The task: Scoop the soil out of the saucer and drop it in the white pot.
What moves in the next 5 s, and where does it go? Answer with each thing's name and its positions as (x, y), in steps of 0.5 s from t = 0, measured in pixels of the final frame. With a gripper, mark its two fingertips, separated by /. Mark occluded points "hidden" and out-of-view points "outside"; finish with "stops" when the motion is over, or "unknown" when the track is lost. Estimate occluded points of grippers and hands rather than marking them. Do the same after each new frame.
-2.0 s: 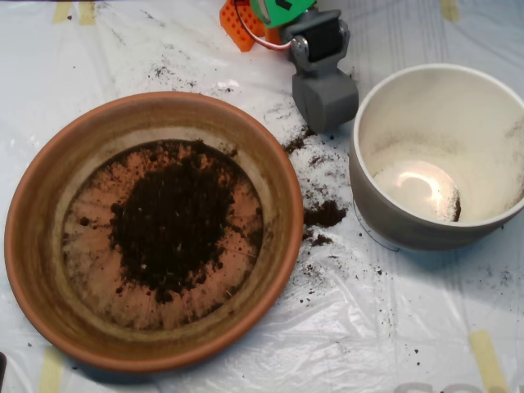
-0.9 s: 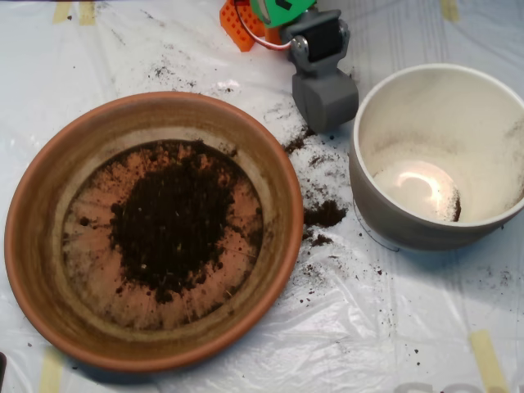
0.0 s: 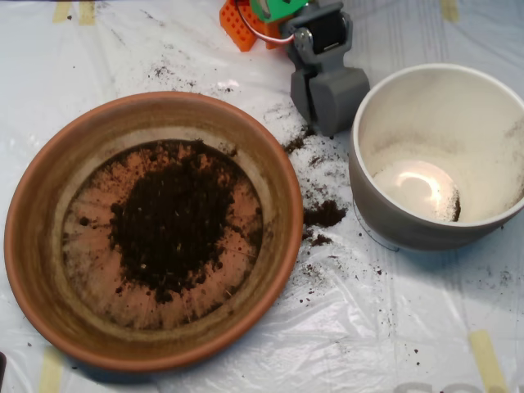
gripper: (338, 125)/(346, 125) (311, 110)/(318, 107) (255, 107)/(252, 104) (222, 147)/(212, 175) (207, 169)/(185, 218) (207, 193)/(193, 253) (211, 204)/(201, 261) (212, 200)/(200, 263) (201, 214)/(197, 233) (201, 213)/(201, 214) (231, 196)/(231, 197)

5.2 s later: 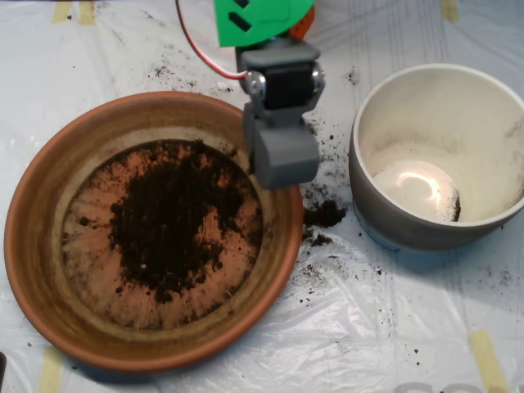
gripper: (276, 180)/(277, 181) (389, 150)/(391, 150) (465, 133)/(468, 133) (441, 126)/(466, 133) (420, 124)/(487, 146) (429, 119)/(494, 140) (367, 140)/(405, 170) (253, 150)/(252, 195) (205, 168)/(178, 222) (193, 179)/(166, 246) (187, 188)/(162, 266)

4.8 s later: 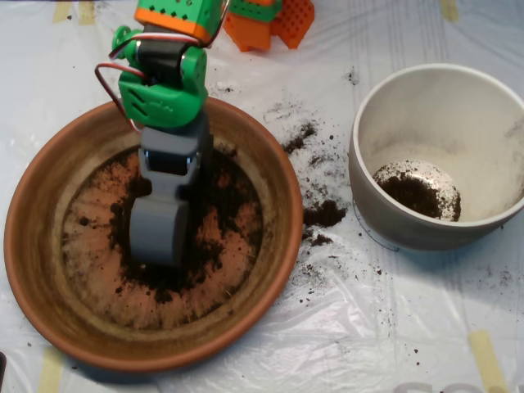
gripper: (186, 187)/(156, 260) (190, 193)/(176, 267) (179, 213)/(176, 227) (184, 216)/(183, 217) (213, 191)/(213, 192) (320, 140)/(321, 141) (432, 138)/(434, 139) (455, 131)/(496, 146) (462, 122)/outside (442, 126)/(508, 151) (297, 140)/(308, 183)

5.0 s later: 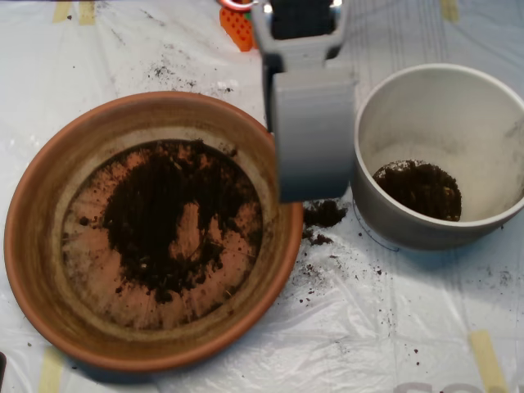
gripper: (297, 140)/(308, 183) (206, 161)/(179, 210) (184, 177)/(143, 232) (174, 174)/(127, 244) (172, 187)/(134, 267) (172, 194)/(143, 263) (164, 201)/(149, 234) (165, 204)/(165, 204) (190, 194)/(190, 194) (284, 146)/(284, 146) (404, 132)/(405, 132)

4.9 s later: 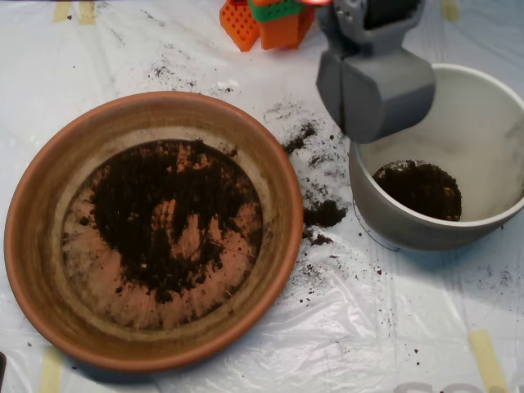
gripper: (381, 128)/(382, 128) (462, 138)/(479, 142) (448, 141)/(512, 160) (445, 127)/(512, 146) (370, 130)/(417, 155) (267, 145)/(260, 183) (182, 163)/(128, 207) (170, 180)/(107, 227) (160, 193)/(103, 249) (150, 205)/(120, 236) (162, 193)/(162, 193)

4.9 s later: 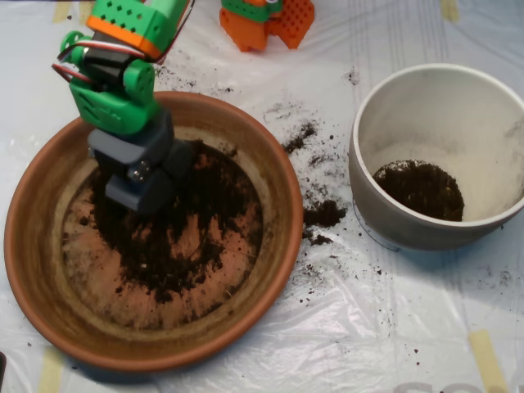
gripper: (150, 197)/(149, 198) (205, 180)/(205, 180) (287, 148)/(287, 148) (401, 113)/(401, 113) (455, 127)/(503, 147) (435, 125)/(497, 150) (433, 111)/(496, 135) (269, 129)/(250, 154) (164, 157)/(106, 186) (137, 167)/(67, 186) (147, 162)/(74, 183)

